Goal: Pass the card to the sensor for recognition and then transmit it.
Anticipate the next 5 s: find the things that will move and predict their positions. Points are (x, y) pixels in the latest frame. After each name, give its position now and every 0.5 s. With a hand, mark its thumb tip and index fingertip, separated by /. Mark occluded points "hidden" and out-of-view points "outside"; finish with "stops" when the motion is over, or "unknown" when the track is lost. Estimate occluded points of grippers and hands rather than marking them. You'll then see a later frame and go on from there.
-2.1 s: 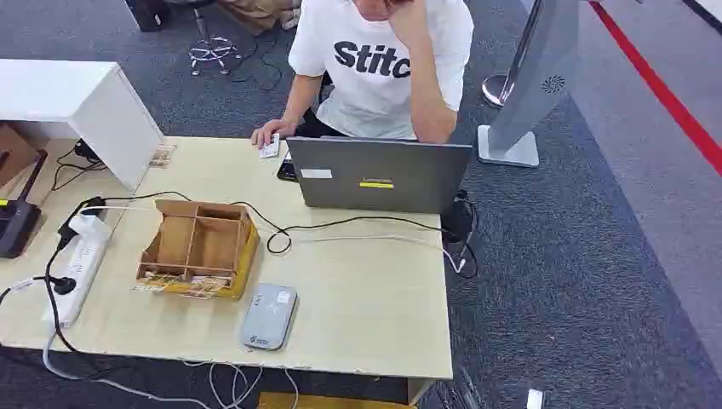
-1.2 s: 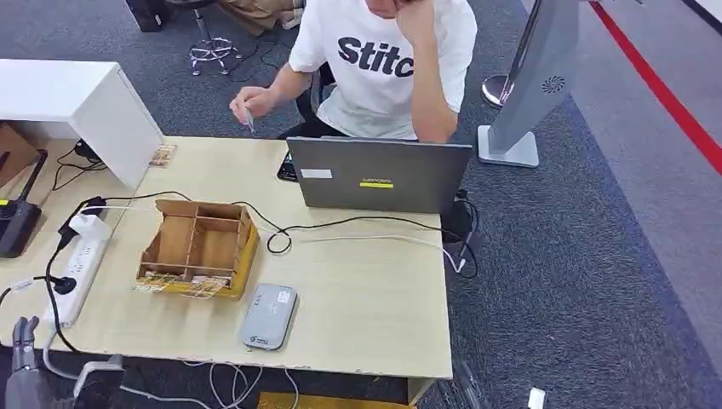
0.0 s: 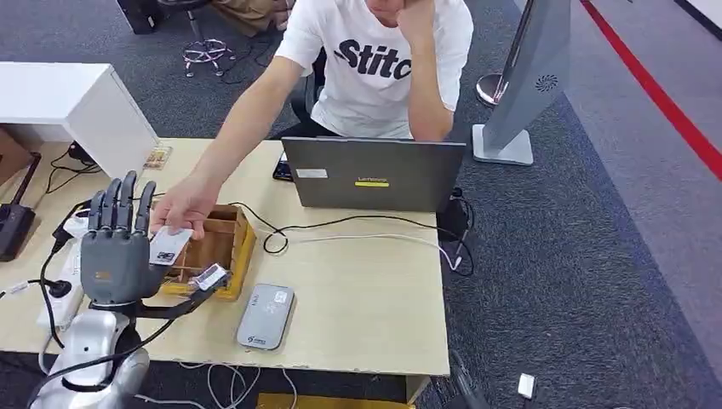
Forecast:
white card: (168, 245) (166, 227) (192, 253) (237, 299) (247, 320) (248, 320) (248, 310) (222, 264) (193, 238) (194, 238) (200, 224)
left robot hand: (165, 261)/(151, 183) (161, 234)/(162, 207) (185, 258)/(187, 247) (229, 306)/(234, 294) (244, 327)/(252, 317) (247, 326)/(256, 317) (247, 316)/(255, 305) (217, 269)/(224, 257) (185, 243)/(191, 232) (187, 243)/(192, 231) (198, 255)/(201, 229)
human hand on the left: (173, 230)/(157, 230) (169, 213)/(157, 214) (191, 176)/(180, 178) (234, 120)/(225, 122) (264, 129)/(255, 133) (276, 139)/(268, 143) (280, 138)/(273, 143) (276, 118)/(270, 128) (238, 141)/(227, 151) (190, 221)/(174, 221) (197, 210)/(183, 213)
human hand on the right: (399, 11)/(403, 0) (400, 9)/(403, 0) (398, 9)/(401, 0) (393, 8)/(397, 0) (384, 11)/(379, 2) (379, 13)/(373, 2) (379, 13)/(377, 0) (380, 12)/(375, 1) (384, 11)/(373, 1) (387, 12)/(366, 3) (386, 12)/(366, 3)

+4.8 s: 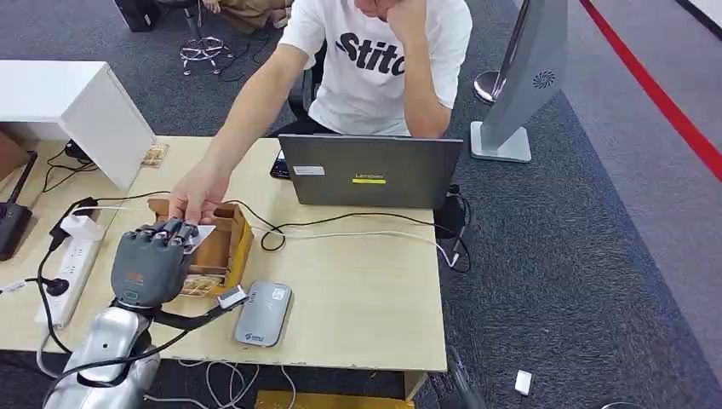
white card: (195, 237) (206, 203) (223, 168) (228, 174) stops
small tan patterned packet: (202, 285) (202, 285) (202, 285) (202, 285) (202, 285) (202, 285) (202, 282) (203, 280) (191, 247) (178, 213) (190, 190)
left robot hand: (187, 243)/(193, 230) (213, 273)/(214, 226) (220, 332)/(222, 280) (183, 336)/(188, 279) (178, 316)/(177, 261) (192, 297)/(192, 242) (192, 291)/(193, 256) (193, 285)/(194, 270) (180, 253)/(182, 242) (165, 222)/(167, 210) (141, 230)/(131, 235)
human hand on the left: (192, 224)/(177, 225) (204, 190)/(191, 195) (219, 153)/(210, 157) (222, 160)/(213, 166) (220, 156)/(211, 164) (253, 124)/(247, 131) (262, 131)/(256, 137) (272, 138)/(265, 142) (251, 121)/(244, 126) (186, 138)/(167, 154) (174, 153)/(150, 172)
human hand on the right: (387, 12)/(368, 3) (385, 12)/(362, 3) (379, 15)/(376, 1) (373, 17)/(377, 3) (375, 17)/(378, 3) (376, 19)/(380, 6) (374, 19)/(378, 6) (372, 19)/(376, 6) (377, 17)/(380, 4) (388, 13)/(378, 3) (393, 11)/(379, 3)

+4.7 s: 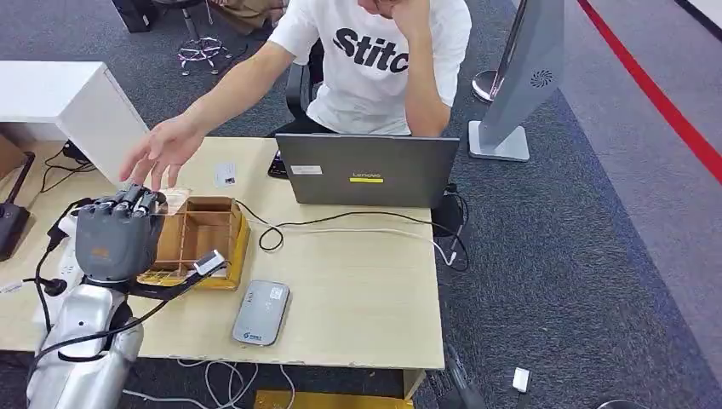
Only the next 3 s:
small tan patterned packet: (173, 201) (201, 183) (230, 166) (254, 152) (258, 156) stops
left robot hand: (159, 211)/(160, 199) (129, 242)/(111, 259) (99, 273)/(62, 319) (74, 298)/(23, 367) outside outside outside
human hand on the left: (151, 156)/(123, 179) (189, 152)/(168, 168) (227, 148)/(212, 158) (259, 144)/(250, 150) (270, 139)/(262, 150) stops
human hand on the right: (393, 11)/(376, 3) (394, 10)/(382, 2) (395, 10)/(388, 1) (394, 10)/(392, 0) stops

